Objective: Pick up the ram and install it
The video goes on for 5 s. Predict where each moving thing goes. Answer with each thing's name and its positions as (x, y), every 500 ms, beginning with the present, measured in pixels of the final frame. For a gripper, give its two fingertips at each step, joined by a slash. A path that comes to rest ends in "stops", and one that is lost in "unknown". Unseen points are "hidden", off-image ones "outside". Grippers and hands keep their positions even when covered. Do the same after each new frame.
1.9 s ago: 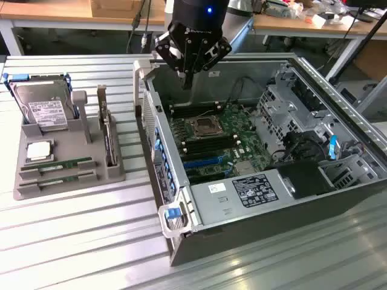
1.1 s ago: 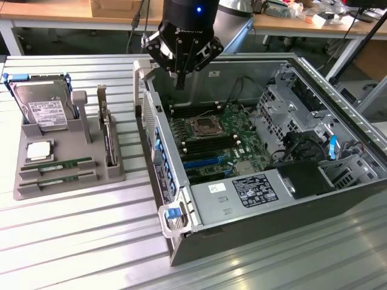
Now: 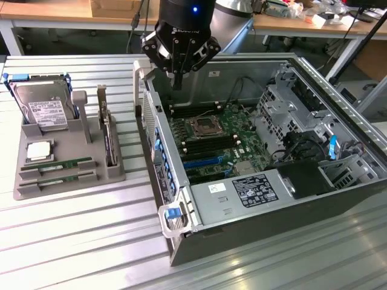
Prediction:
gripper: (176, 87)/(176, 87) (174, 87)/(174, 87) (173, 87)/(172, 87) (171, 87)/(171, 87) (167, 87)/(167, 87) (164, 88)/(163, 88) (160, 88)/(160, 88) (157, 88)/(156, 88) (151, 88)/(151, 88) (145, 89)/(145, 89) (141, 89)/(141, 89)

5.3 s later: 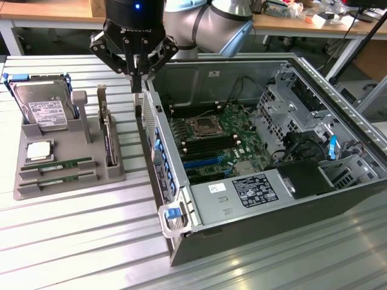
gripper: (138, 89)/(138, 89) (134, 89)/(134, 89) (129, 90)/(129, 90) (122, 90)/(121, 90) (116, 91)/(116, 91) (110, 91)/(109, 91) (101, 92)/(101, 92) (93, 92)/(93, 92) (84, 93)/(84, 93) (74, 93)/(73, 93) (63, 94)/(63, 94)

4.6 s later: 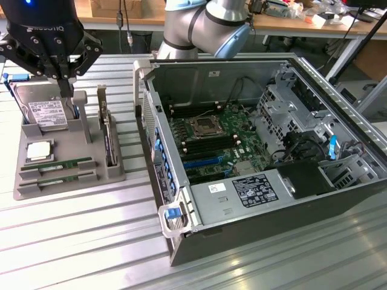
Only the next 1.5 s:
gripper: (71, 93)/(70, 93) (61, 94)/(60, 94) (48, 95)/(47, 95) (48, 95)/(47, 95)

